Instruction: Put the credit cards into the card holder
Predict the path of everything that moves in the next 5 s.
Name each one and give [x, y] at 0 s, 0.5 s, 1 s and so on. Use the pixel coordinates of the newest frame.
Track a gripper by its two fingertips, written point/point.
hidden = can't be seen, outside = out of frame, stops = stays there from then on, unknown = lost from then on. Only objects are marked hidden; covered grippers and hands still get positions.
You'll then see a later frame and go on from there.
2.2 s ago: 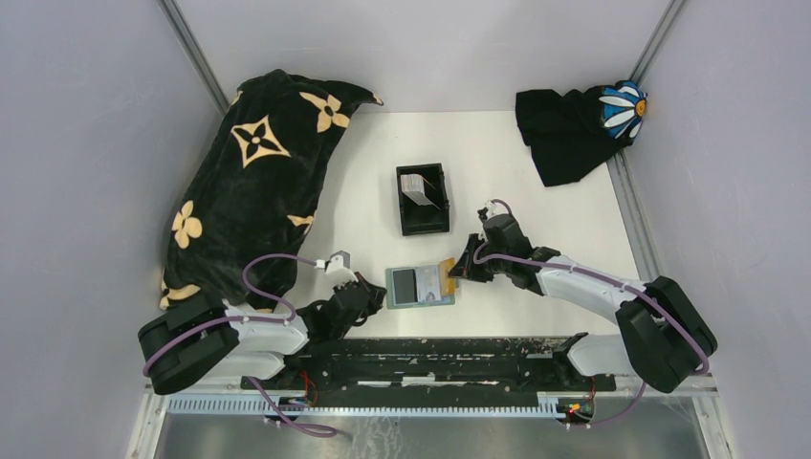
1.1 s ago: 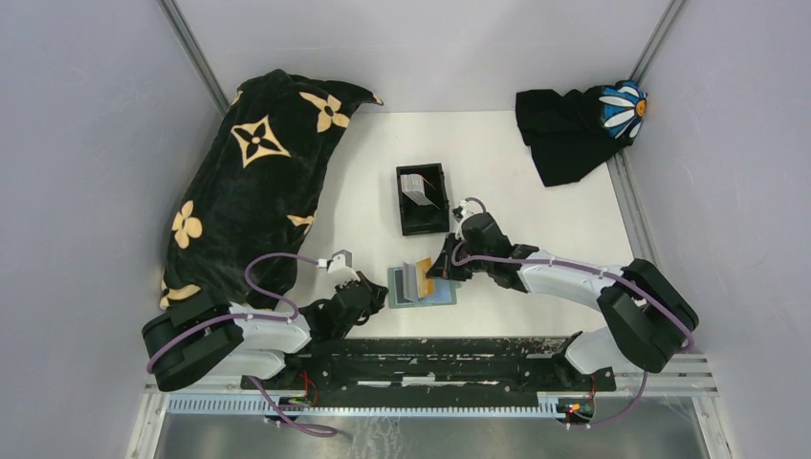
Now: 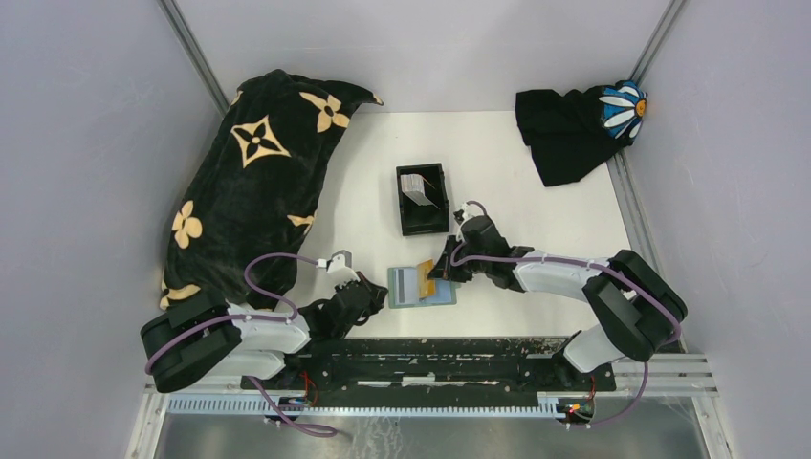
green card holder: [422, 285] [422, 285] [422, 286] [423, 286] [423, 287] [423, 287] [423, 289] [427, 292] [433, 293] stops
robot's left gripper: [385, 288]/[385, 288] [386, 288]/[386, 288] [386, 287]/[386, 287] [386, 287]/[386, 287] [386, 287]/[386, 287] [387, 287]/[387, 287] [387, 287]/[387, 287] [389, 288]/[389, 288] [390, 289]/[390, 289] [398, 295]/[398, 295] [407, 298]/[407, 298]
robot's right gripper: [429, 275]/[429, 275] [430, 279]/[430, 279] [429, 280]/[429, 280] [428, 281]/[428, 281] [426, 281]/[426, 281] [422, 284]/[422, 284] [416, 287]/[420, 288] [417, 289]/[427, 289] stops

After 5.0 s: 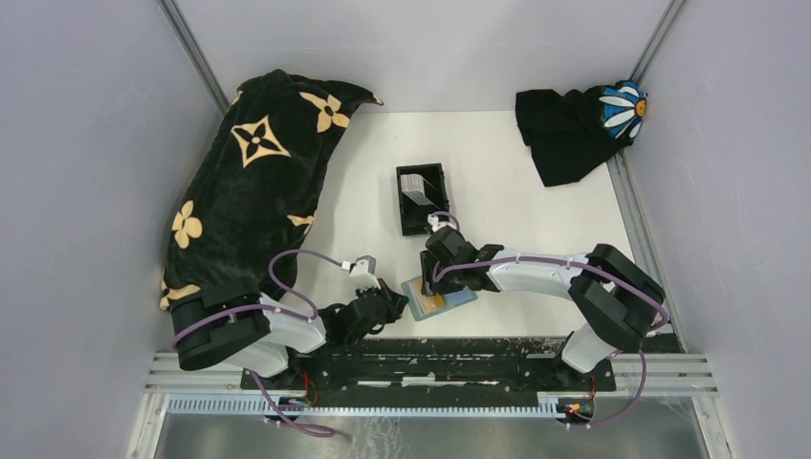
gold credit card: [430, 294] [428, 295] [424, 295] [413, 293] [405, 297] [405, 296] [405, 295] [405, 294] [407, 294] [408, 293] hidden
green card holder: [440, 293] [440, 293] [437, 293] [426, 291] [418, 293] [418, 293] [418, 292] [418, 292] [419, 291] [420, 289] [427, 287]
robot's left gripper: [407, 298]/[407, 298] [408, 298]/[408, 298] [407, 297]/[407, 297] [395, 291]/[395, 291] [394, 279]/[396, 279] [377, 294]/[388, 291] [379, 299]/[391, 296] [383, 298]/[395, 294] [384, 298]/[396, 294] [386, 296]/[398, 292] [394, 288]/[406, 285]
robot's right gripper: [422, 292]/[434, 289] [420, 293]/[432, 290] [418, 293]/[431, 291] [406, 290]/[418, 287] [399, 292]/[412, 288] [397, 289]/[413, 283] [398, 282]/[416, 275] [420, 280]/[438, 274] [431, 275]/[449, 269] [439, 276]/[456, 271] [441, 280]/[458, 275]

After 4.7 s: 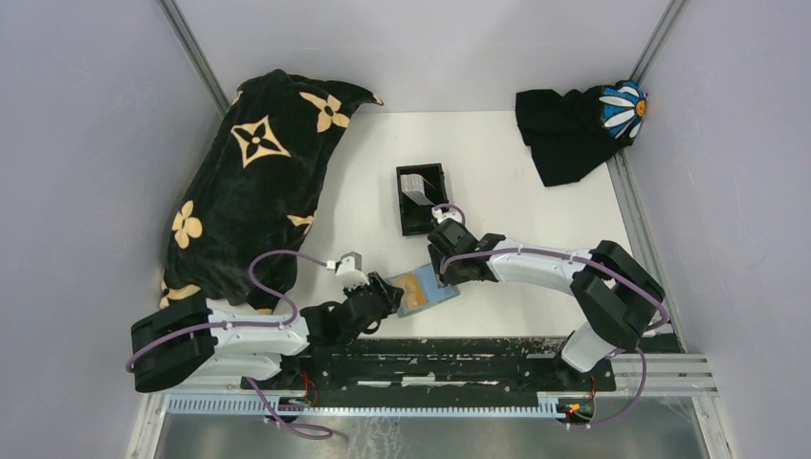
green card holder: [422, 289] [431, 286] [441, 283] [437, 281] [433, 279] [423, 277] [414, 275] [414, 273] stops
robot's left gripper: [389, 293]/[401, 289] [401, 283]/[412, 279] [419, 273]/[431, 270] [424, 270]/[436, 268] [426, 270]/[438, 267] [413, 268]/[424, 265] [411, 268]/[423, 265] [416, 270]/[428, 267] [425, 270]/[437, 267] [432, 270]/[443, 267] [437, 269]/[443, 267]
robot's right gripper: [440, 279]/[458, 274] [441, 280]/[458, 276] [442, 280]/[458, 276] [437, 278]/[453, 275] [432, 276]/[447, 273] [415, 273]/[429, 271] [414, 273]/[429, 270] [421, 277]/[436, 274] [431, 276]/[447, 273] [438, 275]/[454, 273] [441, 273]/[456, 271]

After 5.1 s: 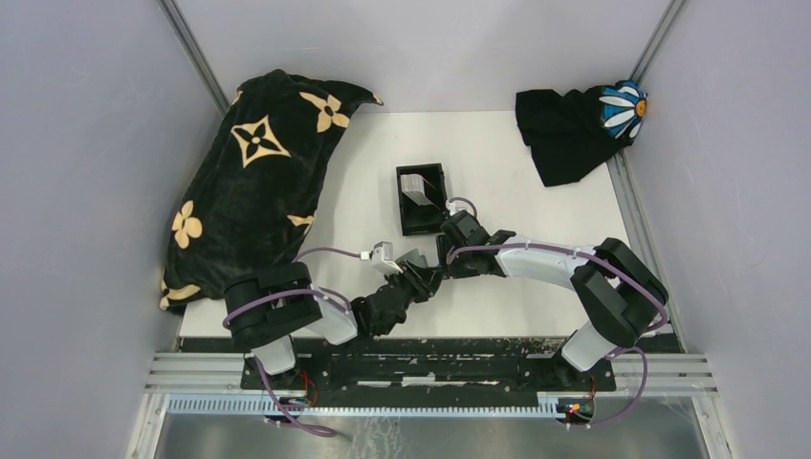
robot's left gripper: [438, 269]/[443, 268] [440, 271]/[442, 271] [423, 284]/[424, 284] [427, 284]/[427, 284] [429, 286]/[429, 286] [430, 291]/[430, 291] [427, 291]/[429, 291] [379, 284]/[386, 282] [364, 280]/[377, 277] [360, 268]/[370, 265] [377, 267]/[377, 267]
robot's right gripper: [441, 273]/[456, 271] [445, 269]/[461, 268] [453, 260]/[468, 260] [433, 255]/[446, 254] [404, 250]/[408, 249] [405, 265]/[409, 264] [406, 263]/[409, 263] stops

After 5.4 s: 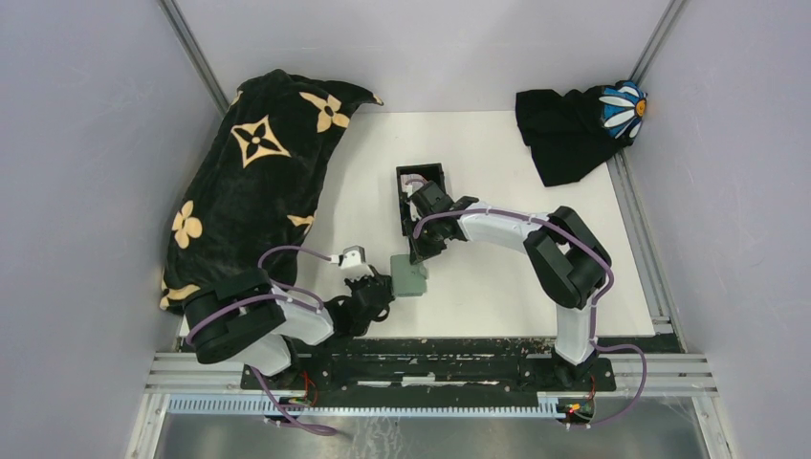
robot's right gripper: [413, 260]/[416, 259] [416, 258]/[423, 256] [425, 249]/[434, 245] [424, 254]/[434, 250] [425, 259]/[436, 254] [424, 264]/[434, 258] [426, 265]/[432, 262] [430, 265]/[430, 265] [427, 267]/[427, 267] stops

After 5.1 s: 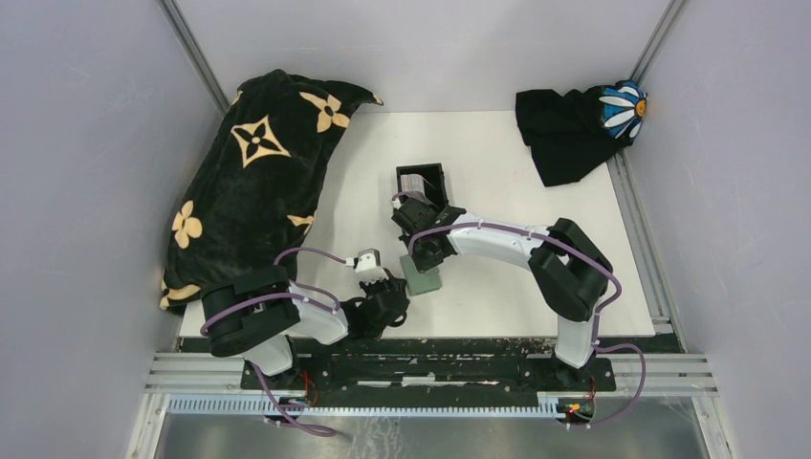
robot's left gripper: [403, 280]/[403, 280] [403, 280]/[403, 280] [404, 280]/[404, 280] [406, 280]/[406, 280] [400, 281]/[400, 281] [401, 269]/[403, 269] [407, 257]/[409, 256] stops

